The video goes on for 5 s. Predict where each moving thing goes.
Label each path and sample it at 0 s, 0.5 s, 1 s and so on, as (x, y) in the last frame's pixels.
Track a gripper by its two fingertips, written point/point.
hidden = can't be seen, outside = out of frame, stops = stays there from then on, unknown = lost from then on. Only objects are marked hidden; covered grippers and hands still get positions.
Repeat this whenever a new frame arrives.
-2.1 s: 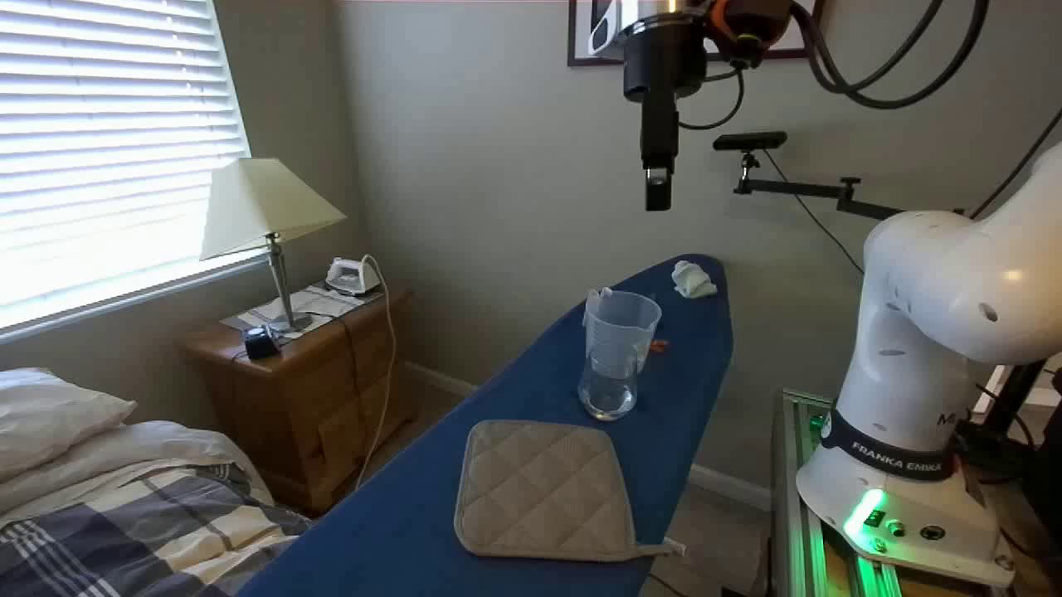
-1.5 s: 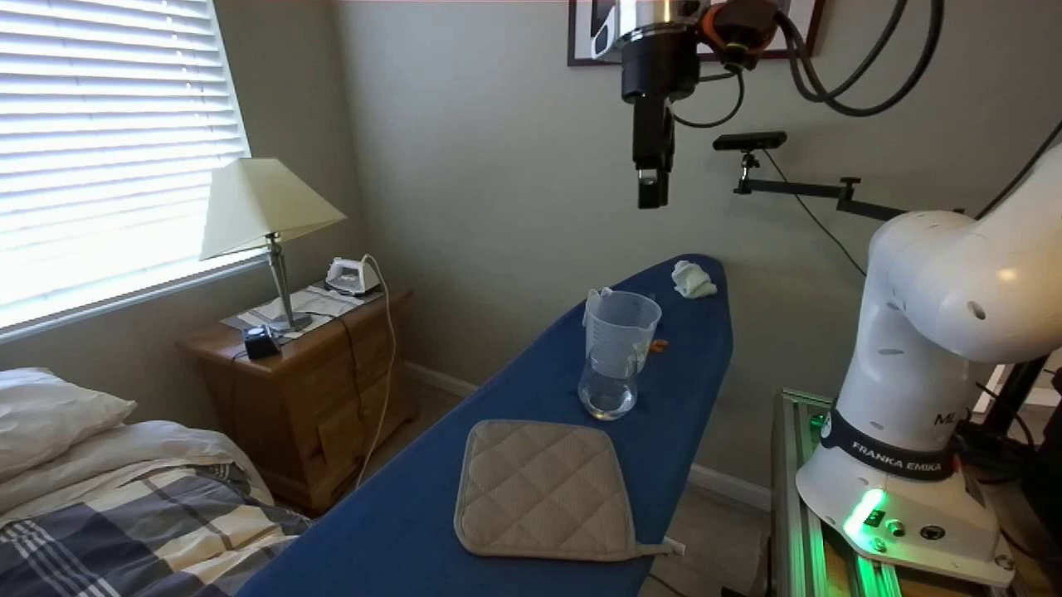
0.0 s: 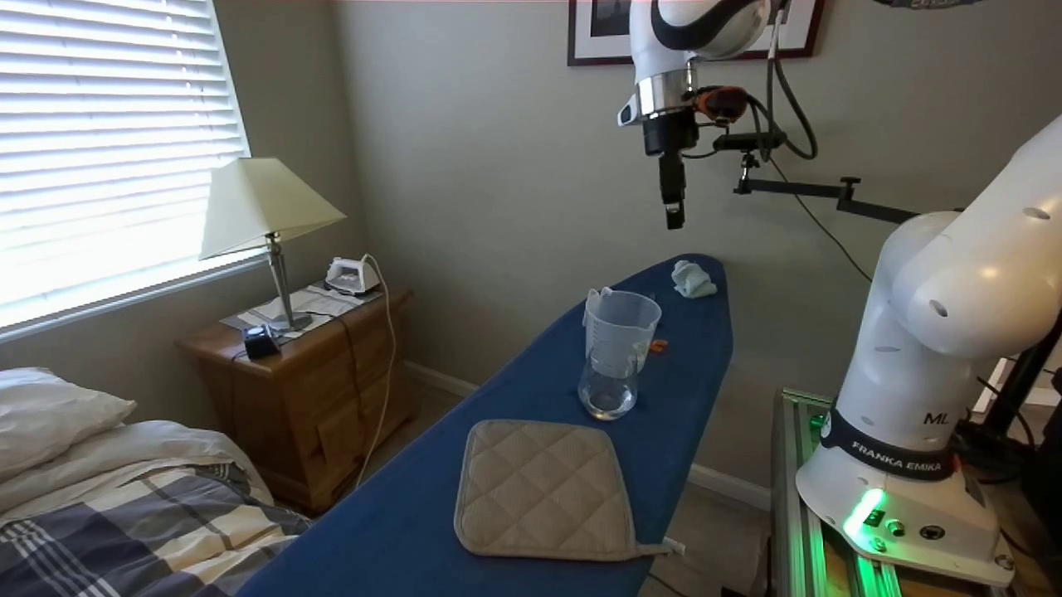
gripper: (679, 222)/(676, 228) (696, 253)/(686, 259) (706, 270)/(701, 275) (708, 299)/(707, 308) (704, 317)/(704, 328) (699, 318)/(700, 329) (684, 327)/(689, 338) (671, 334)/(679, 345) (665, 343)/(672, 352) (659, 343)/(667, 352) (656, 342)/(664, 352)

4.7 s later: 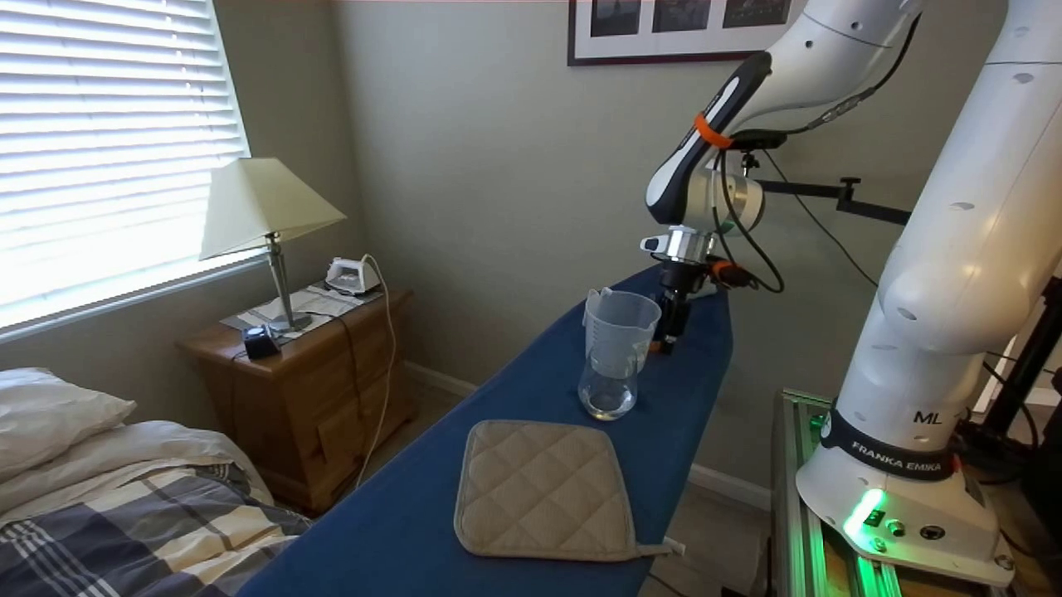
small orange object: (657, 347) (657, 347) (657, 347) (656, 345) (653, 341) (649, 324) (645, 303) (648, 296) (654, 301) stops
gripper: (658, 344)/(665, 353) (655, 344)/(660, 352) (655, 348)/(657, 351) (655, 348)/(656, 351) (654, 347)/(655, 348) (645, 331)/(646, 333) (640, 309)/(641, 311) (645, 301)/(645, 302) (654, 305)/(654, 307) (658, 312)/(658, 314) (655, 316)/(655, 318)

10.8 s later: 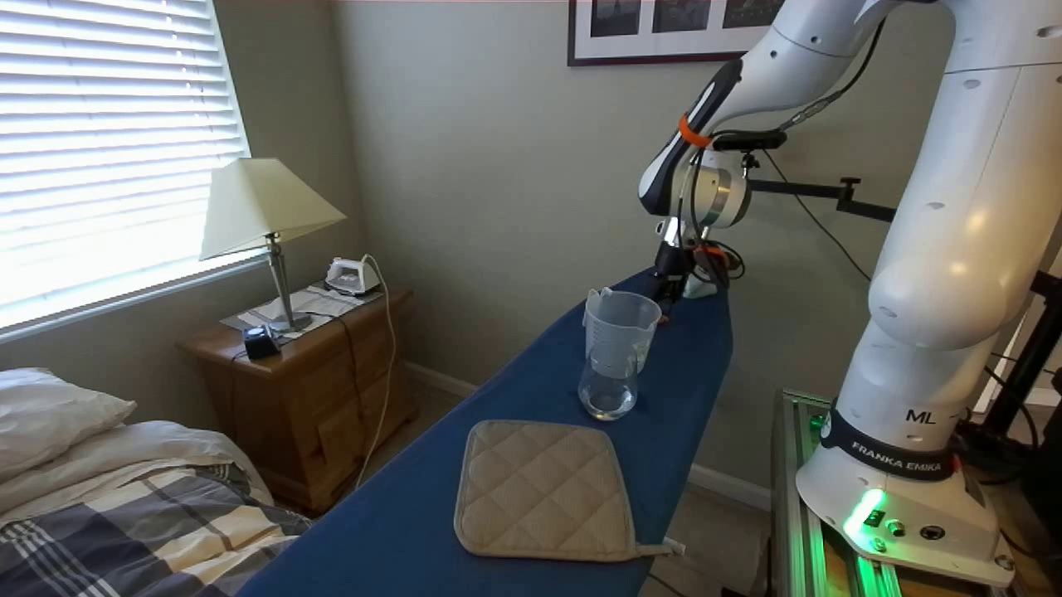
gripper: (663, 317)/(645, 322) (656, 317)/(643, 320) (654, 312)/(641, 315) (655, 310)/(639, 314) (656, 291)/(630, 292) (657, 287)/(629, 287) (661, 291)/(627, 289) (667, 298)/(630, 296) (671, 298)/(634, 298) (671, 306)/(640, 306) (665, 310)/(647, 310)

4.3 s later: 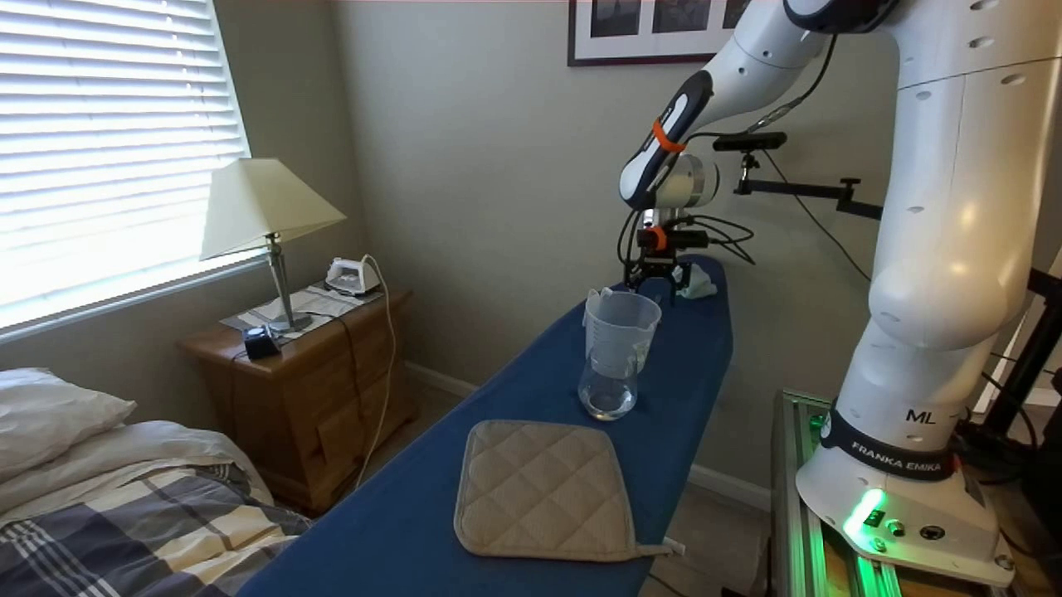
gripper: (672, 304)/(638, 303) (668, 309)/(643, 309) (663, 310)/(648, 310) (661, 310)/(649, 310) (659, 310)/(650, 310) (656, 309)/(652, 309) (655, 308)/(652, 308) (650, 305)/(647, 305) (639, 300)/(636, 300) (640, 299)/(636, 298) (651, 299)/(634, 299)

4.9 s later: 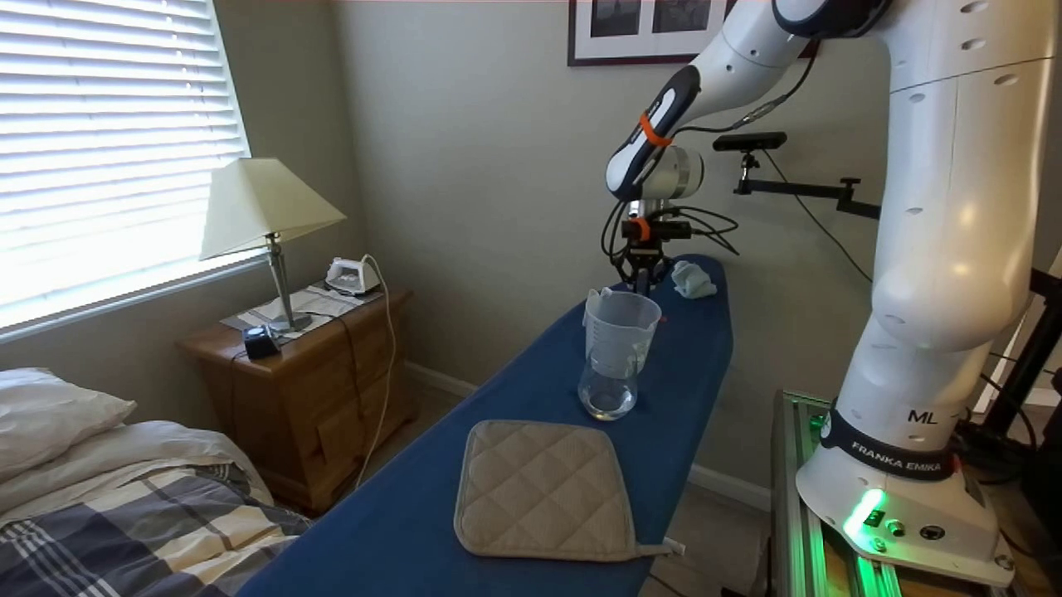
small orange object: (657, 320) (657, 320) (657, 320) (657, 320) (657, 320) (657, 320) (657, 320) (654, 318) (645, 314) (636, 310) (631, 308)
gripper: (647, 299)/(636, 298) (661, 297)/(630, 297) (682, 301)/(642, 302) (688, 313)/(652, 314) (686, 316)/(654, 318) (676, 319)/(656, 319) (671, 319)/(657, 319) (666, 318)/(656, 318) (657, 315)/(647, 315) (646, 312)/(636, 311) (641, 315)/(631, 315)

